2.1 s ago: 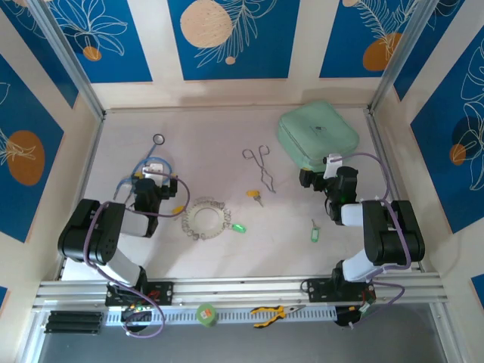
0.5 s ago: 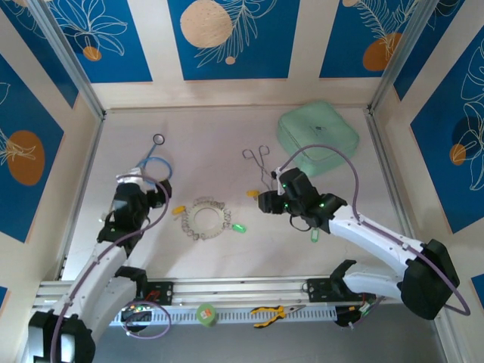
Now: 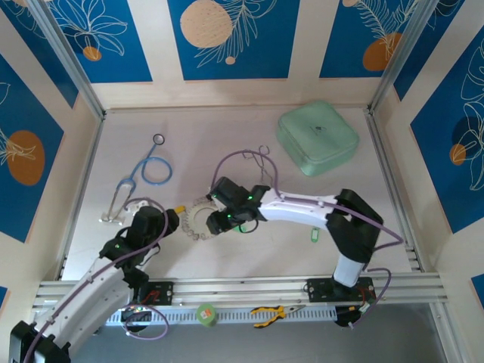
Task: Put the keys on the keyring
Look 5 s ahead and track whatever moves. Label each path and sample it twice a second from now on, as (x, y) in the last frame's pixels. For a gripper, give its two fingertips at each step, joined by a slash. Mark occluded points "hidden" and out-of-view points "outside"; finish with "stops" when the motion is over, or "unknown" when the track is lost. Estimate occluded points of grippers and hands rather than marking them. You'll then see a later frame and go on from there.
large metal keyring with tagged keys: (206, 219) (206, 219) (206, 219) (206, 219) (219, 216) (226, 221) (225, 230) stops
robot's left gripper: (155, 224)/(171, 215) (151, 228)/(166, 217) (149, 229)/(164, 218) (146, 230)/(162, 219) (171, 196)/(185, 197) (206, 195)/(212, 204) (226, 221)/(226, 227) (227, 228)/(227, 234) (227, 229)/(227, 232) (227, 228)/(227, 228) (228, 225)/(228, 225)
robot's right gripper: (213, 227)/(222, 223) (206, 236)/(213, 232) (204, 237)/(208, 235) (205, 235)/(205, 235) (229, 222)/(229, 222) (239, 217)/(239, 216) (236, 226)/(236, 225) (233, 229)/(233, 228) (230, 229)/(230, 229) (240, 220)/(242, 211) (237, 228)/(237, 223)

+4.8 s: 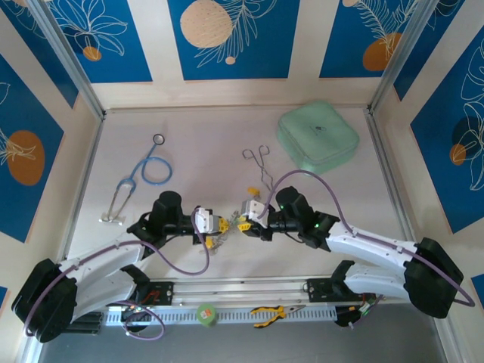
robot's right gripper: (240, 225)/(241, 220) (236, 227)/(236, 223) (233, 226)/(233, 225) (234, 222)/(234, 222) (233, 224)/(232, 223) (232, 224)/(232, 224) (234, 228)/(234, 219) (240, 231)/(244, 220) (235, 236)/(238, 225) (242, 234)/(245, 221) (237, 237)/(238, 225)

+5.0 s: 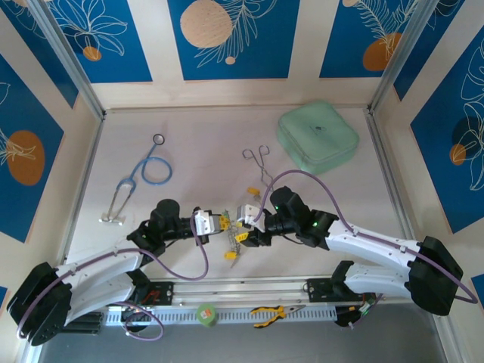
robot's right gripper: (237, 237)/(238, 226) (240, 233)/(240, 225) (236, 227)/(237, 218) (233, 223)/(233, 223) (233, 221)/(233, 221) (231, 225)/(231, 225) (231, 225)/(231, 224) (233, 231)/(233, 219) (238, 228)/(239, 218) (235, 224)/(236, 221) (233, 222)/(233, 222)

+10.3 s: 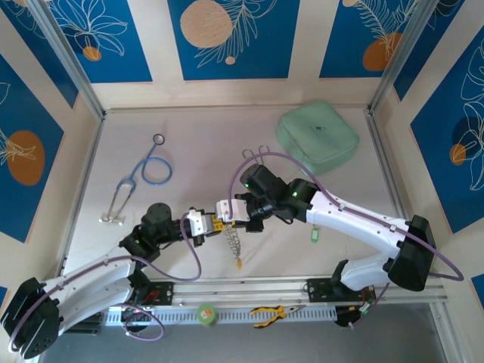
robot's left gripper: (226, 220)/(227, 223) (227, 221)/(227, 221) (227, 221)/(227, 221) (227, 222)/(227, 222) (227, 223)/(227, 223) (226, 220)/(226, 220) (224, 212)/(224, 212) stops
robot's right gripper: (231, 222)/(231, 221) (238, 223)/(238, 214) (234, 224)/(234, 216) (231, 222)/(231, 222) (231, 223)/(231, 222) (247, 209)/(251, 198) (305, 209)/(320, 213) (317, 222)/(326, 230) (318, 223)/(322, 227) (319, 226)/(321, 228) (319, 227)/(320, 228)

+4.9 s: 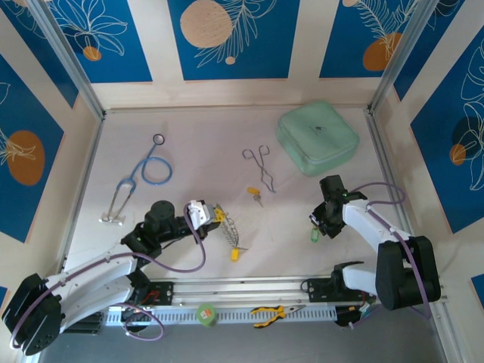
key with green tag: (315, 231) (315, 227) (275, 208) (244, 216) (237, 220) (236, 221) (236, 221) (236, 221) (237, 220) stops
robot's right gripper: (319, 226)/(321, 229) (319, 222)/(319, 222) (277, 202)/(278, 202) (247, 212)/(248, 212) (237, 217)/(237, 217) (235, 217)/(235, 217) (237, 217)/(237, 216) (240, 210)/(247, 203) (247, 219)/(250, 207) (238, 224)/(241, 211) (238, 219)/(239, 214)

